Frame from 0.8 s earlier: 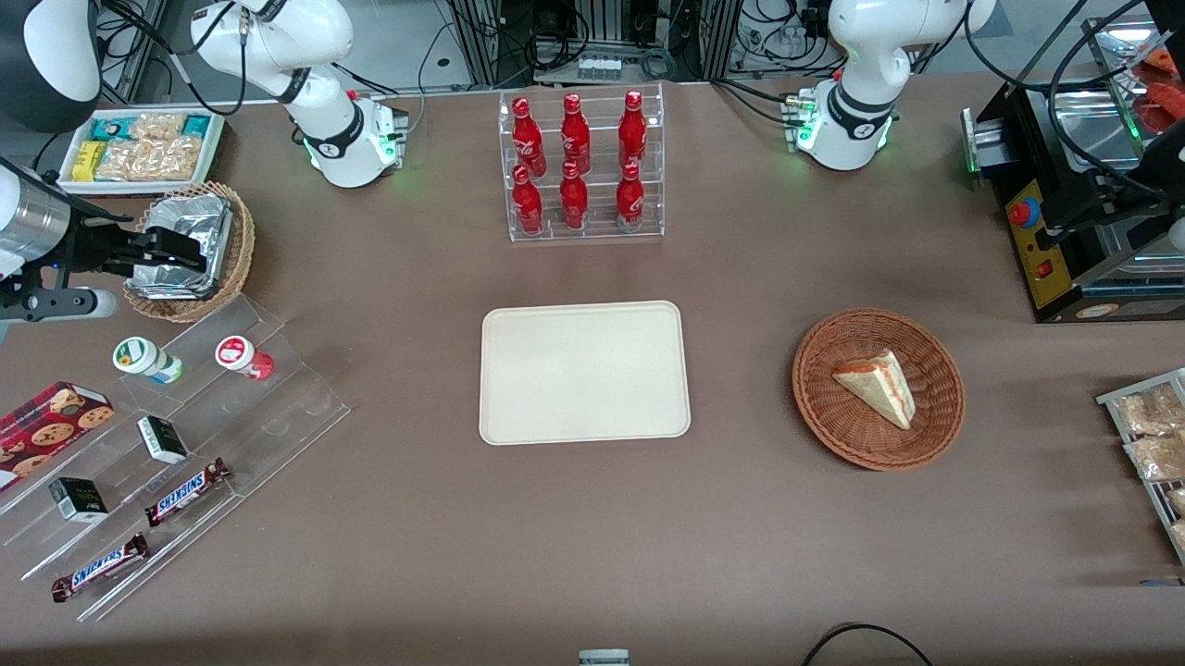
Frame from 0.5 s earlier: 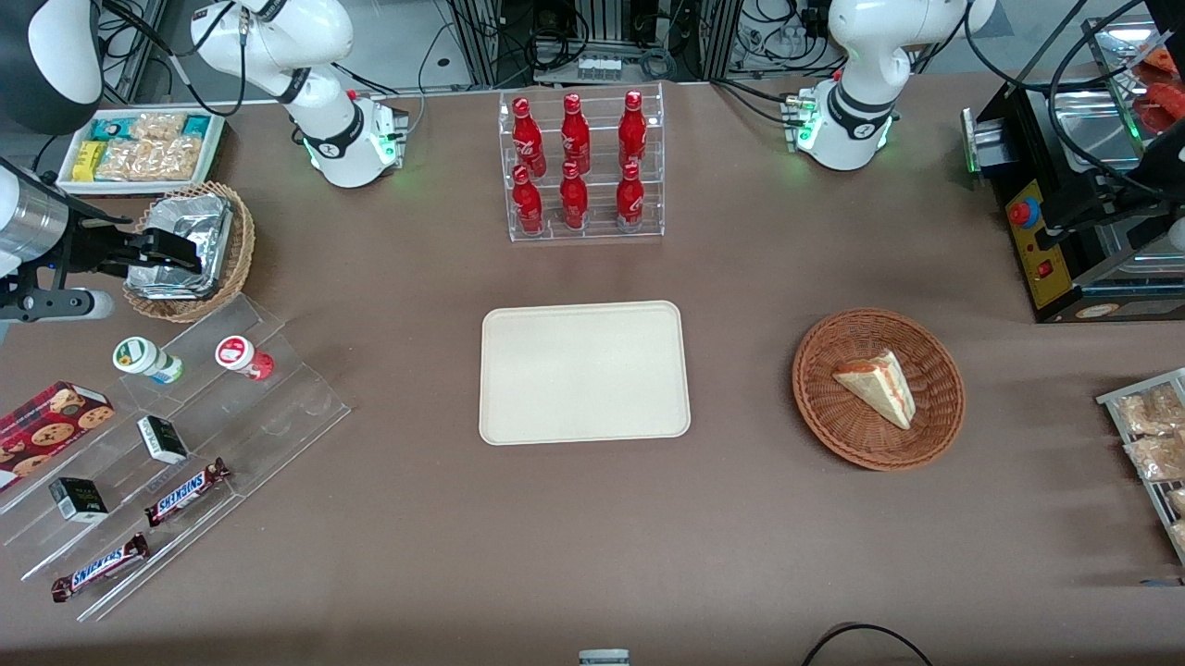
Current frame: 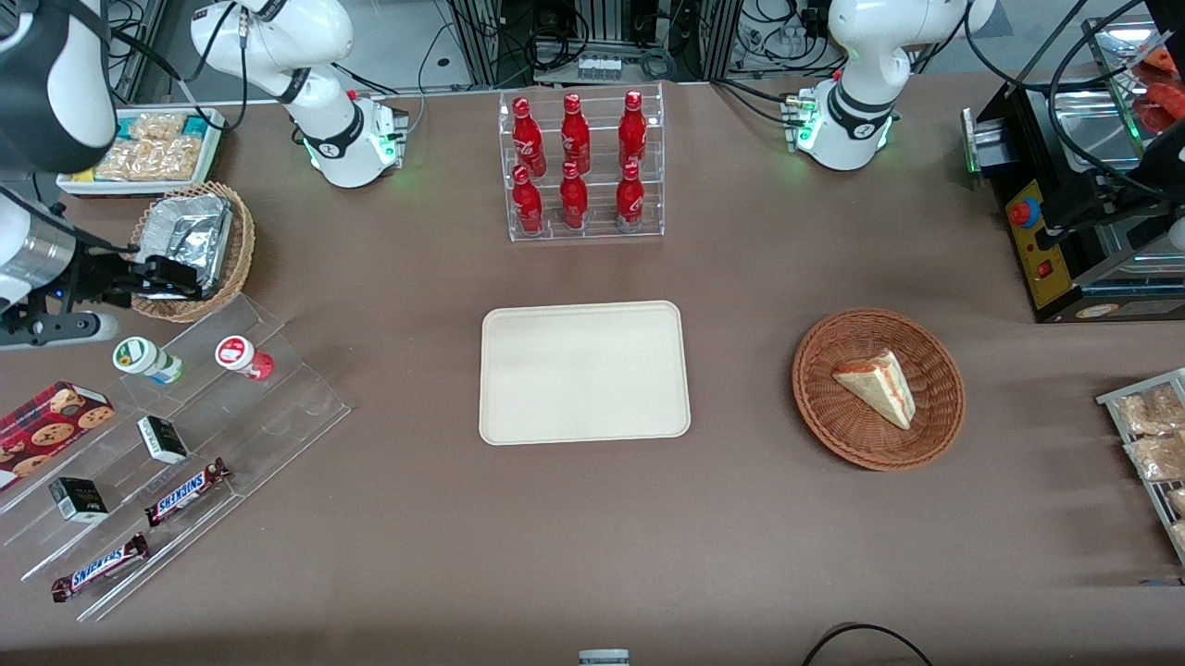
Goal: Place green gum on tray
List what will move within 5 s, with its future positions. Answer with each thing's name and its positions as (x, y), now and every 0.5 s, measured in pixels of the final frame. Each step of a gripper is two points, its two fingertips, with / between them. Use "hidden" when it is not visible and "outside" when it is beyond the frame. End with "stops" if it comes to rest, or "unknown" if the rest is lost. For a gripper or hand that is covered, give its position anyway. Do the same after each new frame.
green and white gum canister: (146, 359) (146, 359) (146, 359) (146, 359) (146, 359) (146, 359) (140, 361) (189, 358) (284, 351) (386, 347) (470, 353)
gripper: (132, 302)/(197, 295) (116, 338)/(175, 309) (101, 356)/(152, 314) (92, 370)/(142, 330) (108, 377)/(155, 338) (127, 372)/(155, 348) (115, 372)/(144, 347) (153, 372)/(183, 345) (258, 357)/(291, 334) (370, 342)/(404, 328) (460, 353)/(494, 346)

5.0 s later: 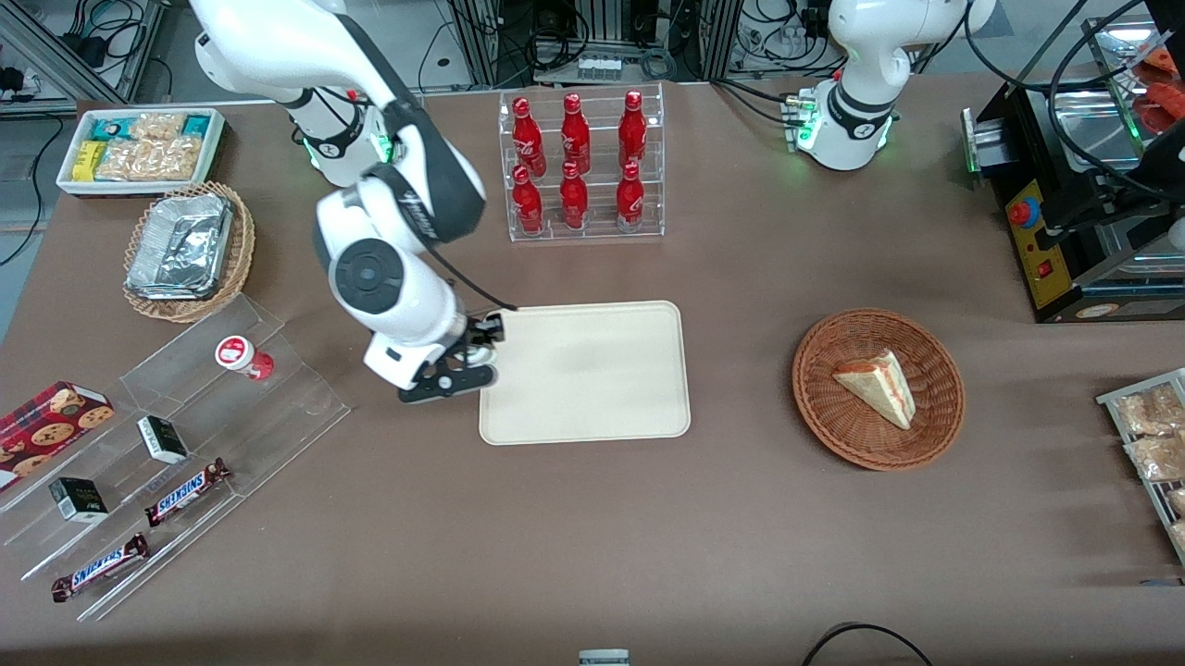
green and white gum canister: (470, 353) hidden hidden hidden hidden hidden (578, 377) stops
gripper: (455, 352)/(489, 344) (532, 357)/(564, 354) (561, 373)/(592, 371) (565, 377)/(595, 375) (562, 378)/(595, 375) (555, 378)/(603, 374) (554, 379)/(605, 372) (495, 358)/(550, 342) (429, 343)/(487, 323) (345, 354)/(408, 337) (270, 352)/(333, 341)

